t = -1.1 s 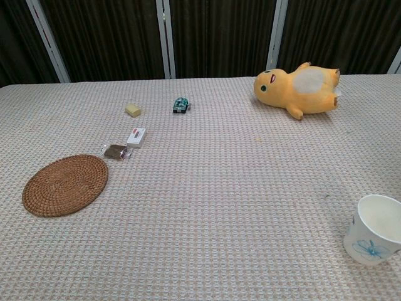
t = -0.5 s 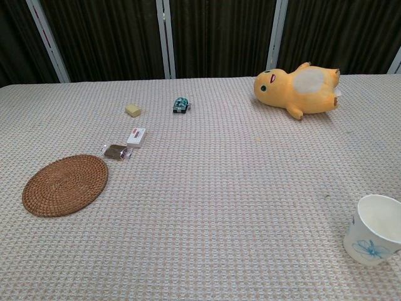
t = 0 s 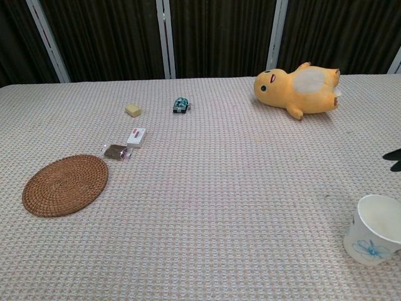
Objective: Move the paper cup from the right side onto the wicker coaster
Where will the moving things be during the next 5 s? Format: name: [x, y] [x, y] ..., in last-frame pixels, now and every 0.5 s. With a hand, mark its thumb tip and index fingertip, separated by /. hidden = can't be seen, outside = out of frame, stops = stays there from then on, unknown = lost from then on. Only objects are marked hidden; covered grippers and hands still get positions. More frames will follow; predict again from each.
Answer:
white paper cup with flower print: [375, 230] [375, 230] [348, 198] [279, 165] [225, 170] [229, 169] [229, 169] [229, 169] [229, 169] [226, 158] [172, 139]
left robot hand: outside outside outside outside outside outside [61, 148]/[95, 77] [172, 174]/[215, 123] [217, 178]/[252, 135] [219, 170]/[242, 137] [164, 148]/[184, 119]
right robot hand: [400, 235]/[383, 157] [400, 252]/[357, 189] [364, 209]/[331, 164] [290, 169]/[266, 132] [240, 180]/[211, 119] [314, 164]/[277, 82] [397, 150]/[362, 58] outside outside outside outside

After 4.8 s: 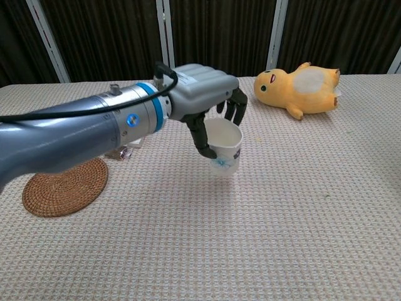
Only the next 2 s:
white paper cup with flower print: [222, 146] [96, 129] [41, 158] [59, 163] [65, 164]
left robot hand: [216, 157]/[236, 125] [88, 136]/[105, 108] [28, 166]/[47, 137] [30, 161]/[65, 110] [1, 134]/[36, 56]

